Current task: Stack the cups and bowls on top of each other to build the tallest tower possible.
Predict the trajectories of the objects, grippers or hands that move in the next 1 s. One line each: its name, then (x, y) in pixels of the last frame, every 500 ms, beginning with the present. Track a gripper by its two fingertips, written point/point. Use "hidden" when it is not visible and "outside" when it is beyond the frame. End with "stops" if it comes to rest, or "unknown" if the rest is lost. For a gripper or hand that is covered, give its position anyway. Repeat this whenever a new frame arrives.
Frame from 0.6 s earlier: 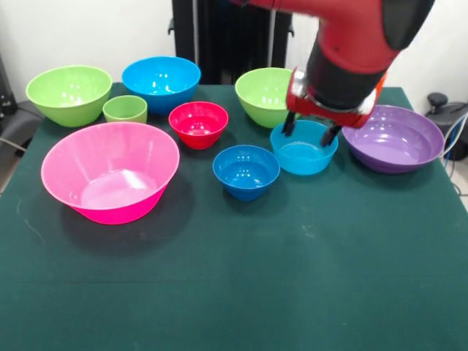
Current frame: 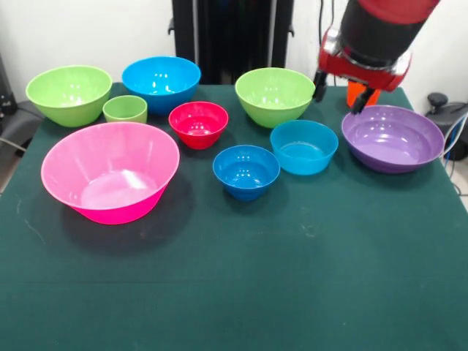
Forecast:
gripper: (357, 109)/(329, 100) (387, 90)/(360, 79) (412, 83)/(387, 72)

